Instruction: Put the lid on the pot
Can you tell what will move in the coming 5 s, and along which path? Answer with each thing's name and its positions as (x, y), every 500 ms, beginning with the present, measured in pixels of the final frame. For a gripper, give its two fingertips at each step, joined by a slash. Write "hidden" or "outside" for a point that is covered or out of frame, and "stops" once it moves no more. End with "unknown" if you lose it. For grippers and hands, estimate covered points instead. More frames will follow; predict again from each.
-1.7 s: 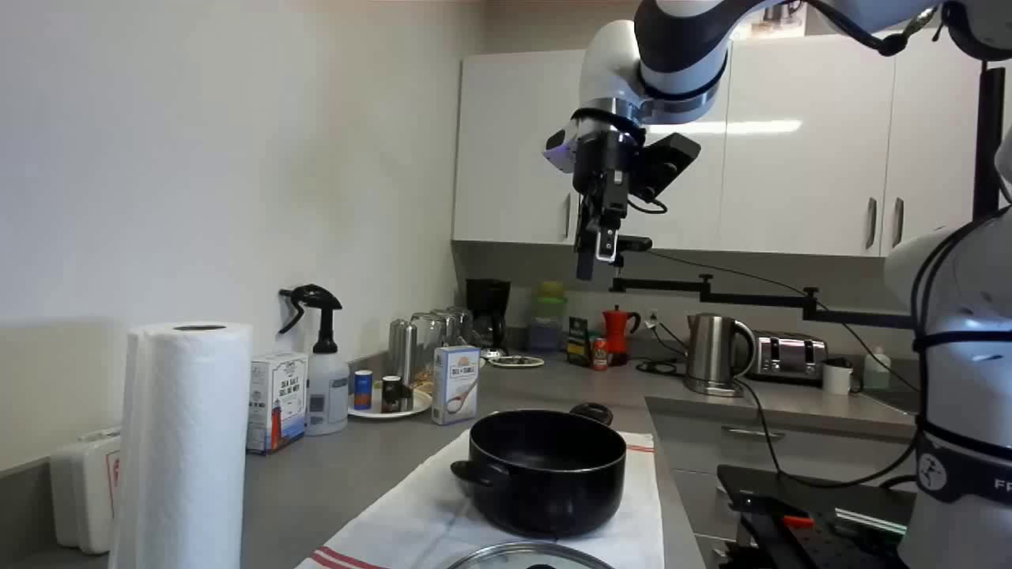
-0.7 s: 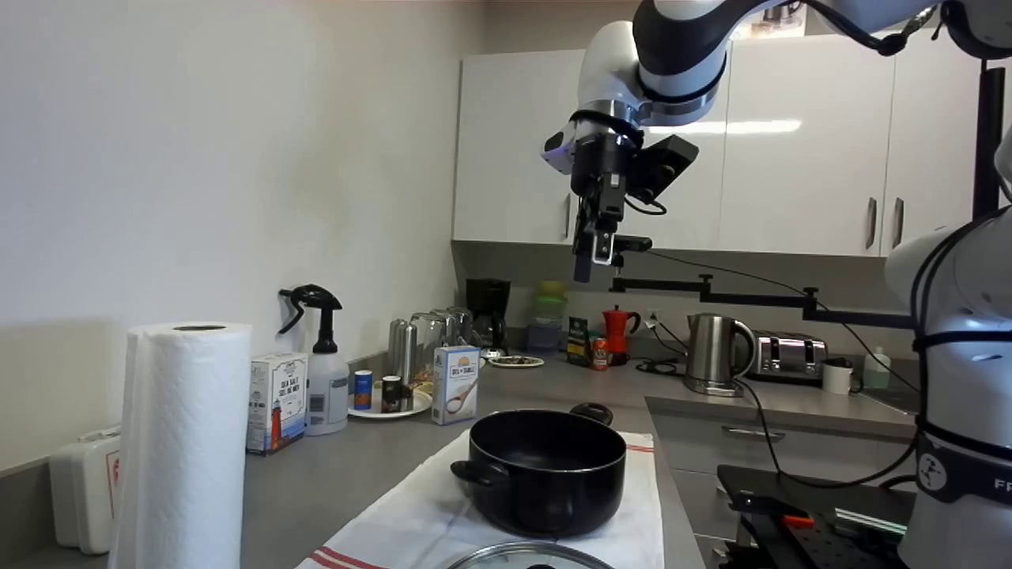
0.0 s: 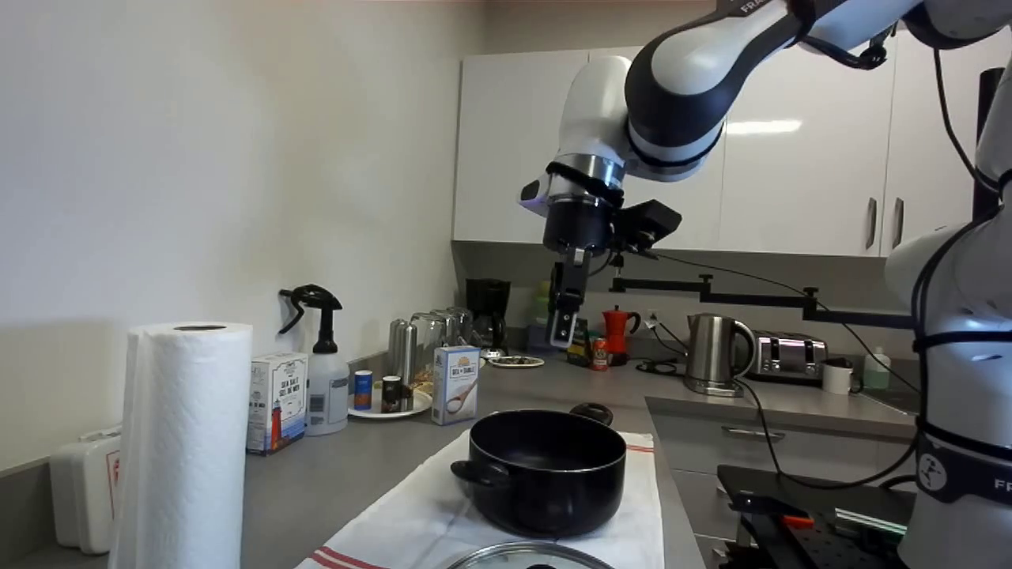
gripper: (551, 343)/(558, 347) (549, 399)/(552, 423) (550, 439)/(550, 476) (546, 479)/(542, 523) (552, 521)/outside (548, 551)/outside (542, 559)/outside (547, 559)/outside outside outside outside

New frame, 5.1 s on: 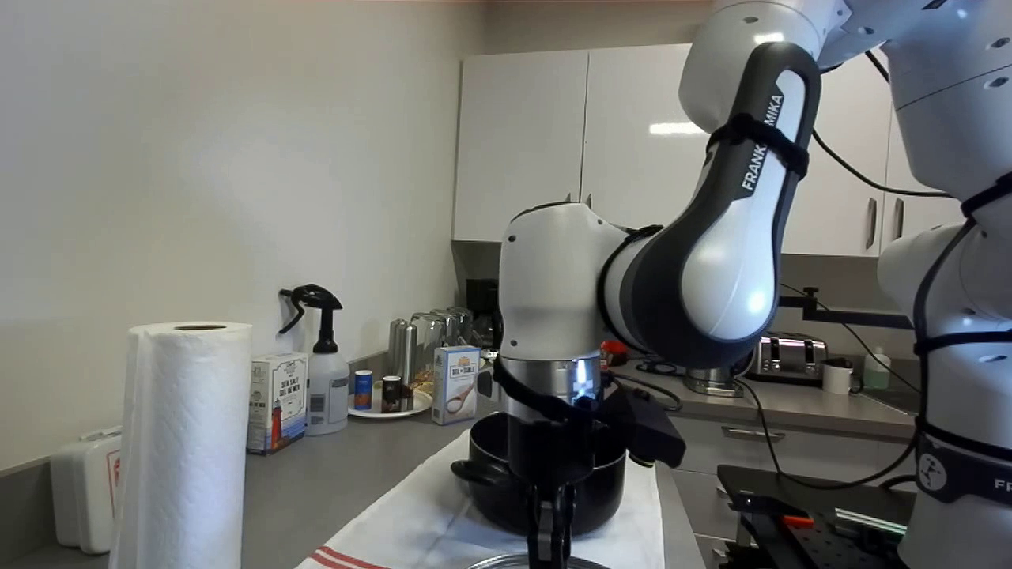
glass lid with black knob: (539, 567) (554, 558) (569, 547) (552, 491) (546, 441) (545, 419) (544, 401) (546, 414) (547, 425) (546, 431) (545, 433)
gripper: outside (571, 567)/outside (569, 502)/(573, 531) (555, 443)/(551, 460) (552, 405)/(542, 417) (550, 379)/(537, 387) (554, 374)/(538, 380) (558, 386)/(542, 393) (555, 400)/(539, 406) (554, 406)/(536, 412) (554, 408)/(536, 415)

